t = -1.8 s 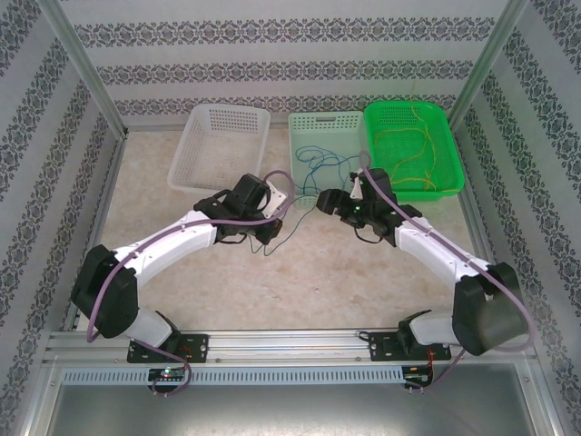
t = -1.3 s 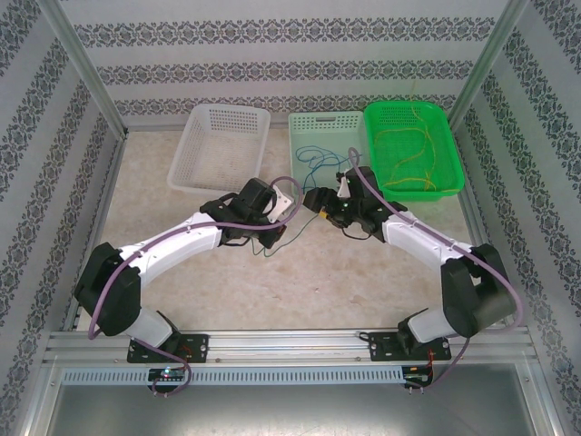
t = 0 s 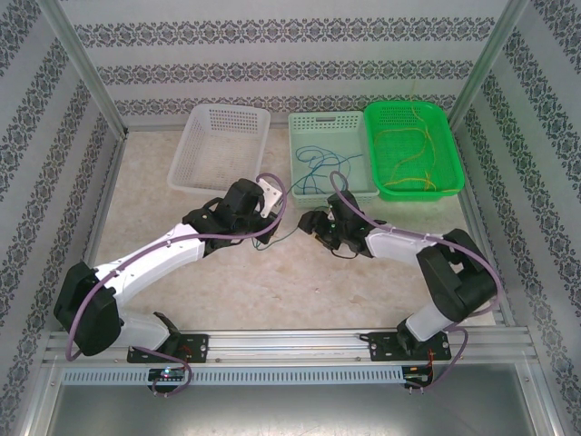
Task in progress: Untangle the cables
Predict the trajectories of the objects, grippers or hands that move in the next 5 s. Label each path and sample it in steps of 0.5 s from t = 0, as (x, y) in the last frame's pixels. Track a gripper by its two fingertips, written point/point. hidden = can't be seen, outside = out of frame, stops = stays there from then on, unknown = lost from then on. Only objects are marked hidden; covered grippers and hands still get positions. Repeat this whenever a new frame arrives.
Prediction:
thin green cable: (289, 204) (292, 212) (295, 218) (299, 219) (298, 226) (293, 228) (293, 226) (293, 222) (289, 221) (292, 225) (288, 209)
thin green cable: (281, 231) (285, 230) (291, 230) (301, 233) (307, 229) (304, 224) (291, 228) (285, 231) stops
robot's left gripper: (278, 219)/(278, 219) (281, 225)/(281, 225) (294, 238)/(294, 238) (265, 218)/(288, 233) (259, 229)/(287, 230) (271, 232)/(293, 225) (282, 216)/(282, 216) (264, 209)/(264, 209) (251, 203)/(251, 202) (230, 202)/(243, 180) (247, 219)/(264, 201)
robot's right gripper: (301, 225)/(314, 235) (305, 200)/(317, 208) (300, 191)/(306, 196) (312, 188)/(313, 188) (314, 185)/(315, 185) (314, 177)/(314, 177) (313, 176)/(314, 176) (333, 197)/(334, 197) (339, 206)/(340, 207) (336, 206)/(336, 206) (325, 181)/(326, 181)

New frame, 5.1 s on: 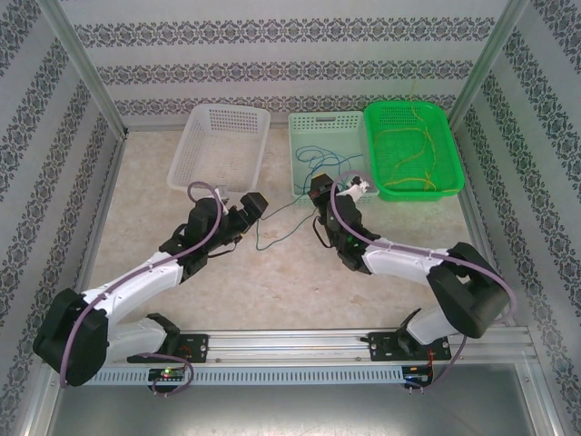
thin green cable: (287, 204) (281, 196) (276, 191) (271, 197) (260, 214) (249, 226) (244, 216) (230, 156) (234, 157) (239, 158) (244, 159)
robot's left gripper: (251, 220)/(267, 202) (260, 211)/(272, 190) (262, 199)/(270, 183) (260, 203)/(270, 187) (240, 187)/(263, 188) (262, 212)/(276, 220) (262, 208)/(262, 208) (238, 137)/(238, 137) (233, 129)/(234, 130) (237, 149)/(240, 149) (223, 157)/(248, 155)
robot's right gripper: (319, 174)/(319, 175) (298, 161)/(298, 161) (293, 160)/(293, 161) (287, 163)/(287, 163) (274, 167)/(274, 168) (268, 173)/(268, 173) (264, 166)/(268, 176) (282, 169)/(291, 182) (296, 214)/(312, 221) (295, 230)/(307, 235) (291, 229)/(304, 234)

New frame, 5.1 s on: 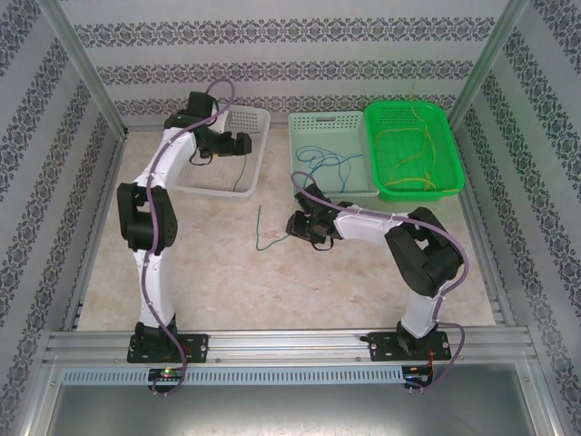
thin green cable: (285, 231) (289, 234) (290, 227) (294, 219) (302, 215) (311, 212) (310, 210) (299, 211) (289, 212) (276, 207) (256, 175)
robot's left gripper: (221, 153)/(248, 151) (218, 172)/(245, 168) (242, 205)/(267, 200) (255, 222)/(274, 215) (268, 205)/(269, 205) (255, 191)/(255, 190) (249, 193)/(250, 190) (207, 182)/(237, 173) (277, 204)/(290, 221) (282, 214)/(292, 227) (272, 204)/(273, 204)
robot's right gripper: (292, 230)/(303, 234) (296, 229)/(297, 229) (296, 218)/(296, 218) (302, 212)/(303, 212) (310, 212)/(311, 212) (319, 218)/(319, 218) (316, 211)/(317, 211) (324, 189)/(324, 189) (300, 198)/(301, 198) (296, 193)/(297, 194) (294, 191)/(307, 195)

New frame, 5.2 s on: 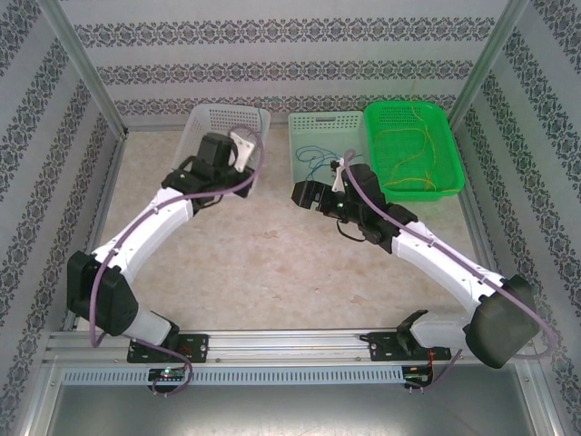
robot's left gripper: (251, 174)/(251, 174) (238, 153)/(238, 153) (246, 155)/(247, 155) (245, 178)/(246, 178) (227, 163)/(253, 164) (219, 159)/(246, 161) (216, 162)/(243, 164) (211, 163)/(240, 166) (184, 181)/(216, 183) (175, 208)/(207, 209) (170, 209)/(202, 209)
robot's right gripper: (295, 191)/(317, 198) (317, 198)/(342, 207) (328, 200)/(353, 212) (325, 203)/(350, 215) (334, 204)/(362, 214) (352, 202)/(385, 205) (373, 203)/(408, 204) (384, 212)/(416, 213) (377, 202)/(408, 203) (377, 197)/(409, 198) (377, 197)/(408, 198)

